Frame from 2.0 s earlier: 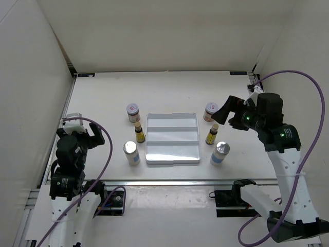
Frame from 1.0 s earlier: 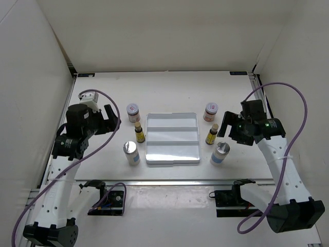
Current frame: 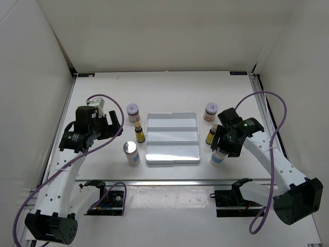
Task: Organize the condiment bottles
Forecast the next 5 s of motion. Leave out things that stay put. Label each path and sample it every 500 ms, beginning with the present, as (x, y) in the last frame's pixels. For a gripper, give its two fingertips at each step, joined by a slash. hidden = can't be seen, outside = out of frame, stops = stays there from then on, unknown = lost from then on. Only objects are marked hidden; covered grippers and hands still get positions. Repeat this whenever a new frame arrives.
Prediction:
silver-lidded white shaker: (220, 153) (223, 152) (203, 142) (192, 146) stops
silver-lidded white shaker: (132, 153) (132, 153) (132, 153) (132, 153) (132, 153) (132, 153) (131, 153) (131, 150) (136, 140) (152, 143) (155, 143)
robot's left gripper: (105, 132)/(122, 129) (105, 132)/(122, 129) (105, 132)/(122, 129) (105, 132)/(122, 129) (106, 131)/(123, 129) (123, 138)/(139, 140) (120, 144)/(137, 143) (123, 145)/(136, 144) (127, 127)/(140, 126) (146, 131)/(158, 132) (150, 132)/(163, 134)
robot's right gripper: (214, 150)/(228, 155) (216, 151)/(229, 155) (196, 142)/(209, 142) (187, 145)/(200, 145) (183, 144)/(202, 143) (191, 137)/(210, 137) (191, 139)/(211, 138) (192, 139)/(212, 139) (200, 138)/(220, 138) (205, 136)/(225, 136) (208, 137)/(229, 137)

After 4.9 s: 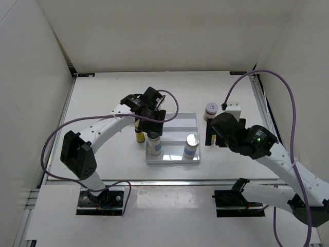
small yellow-label bottle: (212, 134) (212, 134) (212, 134) (212, 134) (212, 133) (212, 133) (212, 133) (212, 133) (212, 131) (199, 123) (190, 130)
robot's left gripper: (150, 133)/(162, 134) (150, 125)/(167, 128) (116, 107)/(135, 107) (107, 121)/(125, 120) (106, 127)/(124, 126) stops
robot's right gripper: (208, 137)/(229, 137) (208, 136)/(229, 136) (210, 126)/(227, 127) (210, 130)/(221, 132) (215, 131)/(215, 131) (211, 129)/(221, 131) (210, 129)/(221, 130) (212, 127)/(218, 128) (213, 126)/(219, 127) (198, 117)/(204, 117) (189, 125)/(196, 124)

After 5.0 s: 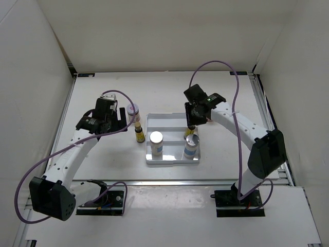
small yellow-label bottle: (139, 132) (139, 132) (139, 132) (139, 132) (139, 133) (145, 122) (153, 124) (152, 130) stops
robot's left gripper: (107, 128)/(124, 127) (114, 112)/(132, 110) (132, 119)/(147, 119) (132, 126)/(145, 126) (134, 129)/(141, 129) (138, 115)/(145, 115) (149, 121)/(155, 122) (148, 123)/(158, 125) (145, 120)/(161, 123) (112, 105)/(131, 105) (104, 123)/(122, 122)
robot's right gripper: (189, 125)/(196, 124) (188, 116)/(207, 114) (193, 123)/(212, 121) (194, 124)/(212, 122) (194, 126)/(213, 123) (195, 127)/(214, 125) (196, 127)/(215, 125) (197, 127)/(216, 125) (202, 120)/(222, 119) (205, 108)/(223, 109) (205, 113)/(221, 115)

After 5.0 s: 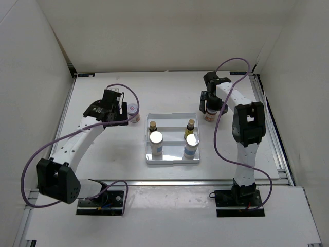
short white-lidded jar: (210, 112) (210, 112) (212, 107) (195, 103) (192, 111) (191, 115) (192, 116) stops
robot's left gripper: (105, 123)/(122, 122) (104, 125)/(122, 124) (105, 123)/(122, 122) (105, 123)/(122, 122) (105, 123)/(122, 122) (105, 123)/(122, 122) (105, 123)/(122, 122) (105, 123)/(123, 122) (106, 123)/(123, 122) (106, 124)/(123, 123) (116, 107)/(132, 105)
robot's right gripper: (205, 113)/(221, 115) (205, 115)/(217, 116) (207, 110)/(218, 111) (190, 106)/(202, 105) (184, 116)/(195, 114) (184, 116)/(195, 114) (186, 119)/(197, 117) (185, 122)/(195, 119) (184, 121)/(195, 118) (185, 103)/(202, 99) (196, 106)/(215, 104)

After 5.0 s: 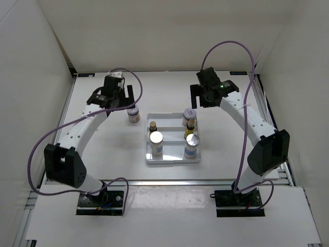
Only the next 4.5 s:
short white-lidded jar: (133, 113) (133, 113) (132, 113) (150, 109) (153, 117) stops
robot's left gripper: (116, 107)/(132, 105) (126, 111)/(141, 109) (127, 112)/(138, 110) (145, 105)/(157, 106) (149, 114)/(160, 115) (145, 108)/(160, 111) (106, 90)/(126, 87) (94, 128)/(113, 126) (93, 125)/(111, 123) (91, 123)/(110, 120)
robot's right gripper: (196, 106)/(215, 104) (197, 112)/(216, 110) (198, 117)/(216, 115) (199, 119)/(218, 117) (200, 119)/(218, 118) (199, 121)/(218, 120) (201, 124)/(220, 123) (203, 132)/(221, 131) (210, 138)/(229, 138) (218, 137)/(237, 140)

